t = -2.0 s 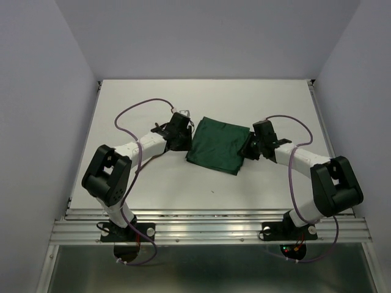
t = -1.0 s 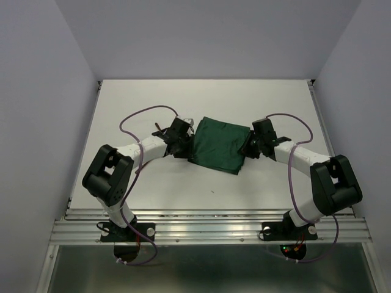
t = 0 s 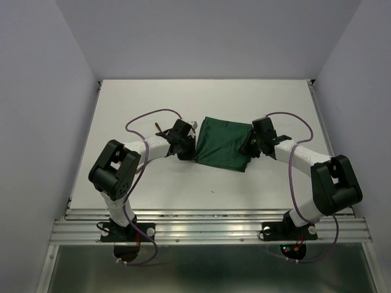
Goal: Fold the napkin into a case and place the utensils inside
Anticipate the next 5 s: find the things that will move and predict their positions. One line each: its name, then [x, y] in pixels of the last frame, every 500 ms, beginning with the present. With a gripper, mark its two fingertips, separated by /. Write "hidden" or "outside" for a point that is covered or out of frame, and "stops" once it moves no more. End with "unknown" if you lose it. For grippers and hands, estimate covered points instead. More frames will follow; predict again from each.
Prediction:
robot's left gripper: [197, 160]/[197, 160] [198, 159]/[198, 159] [187, 152]/[199, 151] [203, 130]/[203, 130] [200, 141]/[200, 141] [203, 131]/[203, 131] [205, 126]/[205, 126] [201, 126]/[201, 126] [193, 155]/[193, 155] [192, 164]/[192, 164] [201, 157]/[201, 157]
robot's right gripper: [240, 150]/[242, 152] [242, 138]/[244, 140] [246, 141]/[248, 142] [250, 127]/[250, 127] [247, 126]/[247, 126] [248, 121]/[248, 121] [243, 148]/[243, 148] [246, 139]/[246, 139] [243, 155]/[243, 155] stops

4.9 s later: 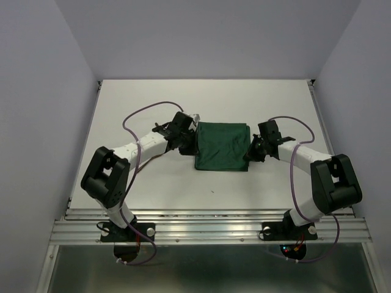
dark green napkin: [222, 146] [223, 146] [221, 151] [220, 153] [219, 153] [219, 153] [219, 153] [220, 153] [219, 153] [217, 154] [215, 155]
robot's left gripper: [200, 155]/[200, 155] [201, 168]/[201, 168] [198, 175]/[198, 175] [210, 140]/[210, 140] [213, 129]/[213, 129] [224, 130]/[224, 130] [226, 132]/[226, 132] [226, 132]/[226, 132] [226, 133]/[226, 133] [227, 133]/[227, 133] [223, 135]/[223, 135]
robot's right gripper: [243, 158]/[243, 158] [243, 161]/[243, 161] [244, 163]/[244, 163] [244, 135]/[247, 137] [237, 129]/[247, 132] [237, 131]/[245, 134] [238, 130]/[242, 131] [239, 132]/[239, 132] [237, 130]/[237, 130] [226, 132]/[226, 132] [224, 132]/[224, 132]

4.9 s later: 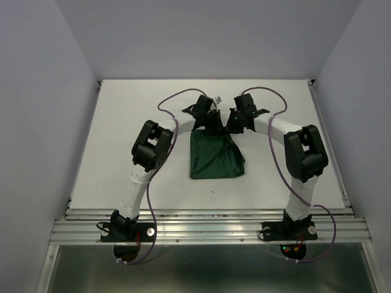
robot's left gripper: [226, 134]/[226, 134] [220, 134]/[220, 134] [210, 141]/[210, 141] [211, 141]/[211, 141] [211, 141]/[211, 141] [211, 141]/[211, 141] [212, 141]/[212, 141] [212, 141]/[212, 141] [212, 142]/[212, 142] [212, 142]/[212, 142] [209, 144]/[209, 144]
robot's right gripper: [224, 131]/[224, 131] [224, 133]/[224, 133] [223, 131]/[223, 131] [220, 132]/[220, 132] [219, 134]/[219, 134] [217, 133]/[217, 133] stops

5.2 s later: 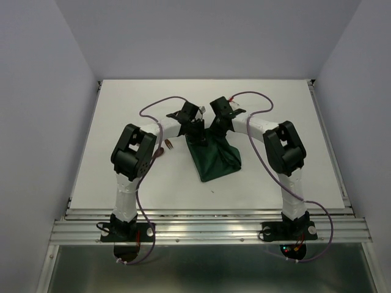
dark green napkin: [213, 154] [209, 153] [209, 153] [209, 153] [210, 153] [210, 153] [210, 153] [210, 153] [209, 152] [207, 151] [206, 150]
robot's left gripper: [208, 145]/[208, 145] [206, 144]/[214, 141] [211, 141]/[218, 137] [212, 144]/[219, 138] [212, 145]/[219, 140] [215, 144]/[215, 144] [215, 144]/[215, 144] [216, 144]/[216, 144] [216, 143]/[216, 143] [214, 140]/[214, 140] [213, 141]/[213, 141]
robot's right gripper: [214, 132]/[214, 132] [212, 129]/[212, 129] [212, 129]/[212, 129] [212, 130]/[212, 130] [212, 131]/[212, 131] [212, 131]/[212, 131] [213, 129]/[222, 133] [227, 139]/[240, 143] [223, 150]/[235, 151] [220, 152]/[229, 152] [221, 153]/[226, 153]

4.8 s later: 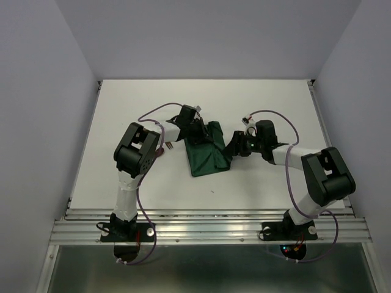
robot's left gripper: [213, 141]/[213, 141] [213, 141]/[213, 141] [213, 141]/[213, 141] [213, 140]/[213, 140] [207, 139]/[215, 136] [206, 136]/[214, 132] [209, 125]/[218, 121] [206, 128]/[216, 123] [211, 127]/[212, 126] [211, 127]/[211, 127] [210, 131]/[210, 131]
robot's right gripper: [221, 152]/[228, 152] [219, 156]/[224, 156] [215, 159]/[220, 158] [214, 164]/[218, 164] [215, 165]/[219, 164] [215, 165]/[219, 164] [215, 165]/[219, 164] [215, 165]/[219, 164] [215, 165]/[219, 164] [215, 161]/[222, 160] [221, 140]/[229, 142]

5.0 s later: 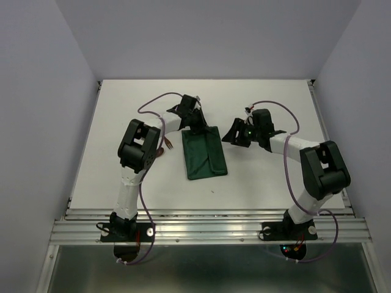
dark green napkin: [204, 153] [204, 153] [203, 153] [204, 153] [205, 154] [206, 154] [206, 154] [206, 155] [208, 158] [209, 159] [211, 160]
robot's left gripper: [210, 131]/[210, 131] [211, 131]/[211, 131] [211, 132]/[211, 132] [212, 131]/[212, 131] [212, 132]/[212, 132] [212, 132]/[212, 132] [212, 132]/[212, 132] [206, 134]/[215, 131] [203, 126]/[210, 124] [211, 156]/[215, 156] [208, 156]/[211, 156]
robot's right gripper: [221, 140]/[229, 142] [218, 149]/[223, 151] [219, 151]/[219, 151] [221, 149]/[221, 149] [222, 150]/[227, 153] [221, 129]/[221, 129] [216, 133]/[216, 133] [218, 134]/[218, 134] [228, 143]/[228, 143] [236, 150]/[236, 150] [233, 141]/[233, 141]

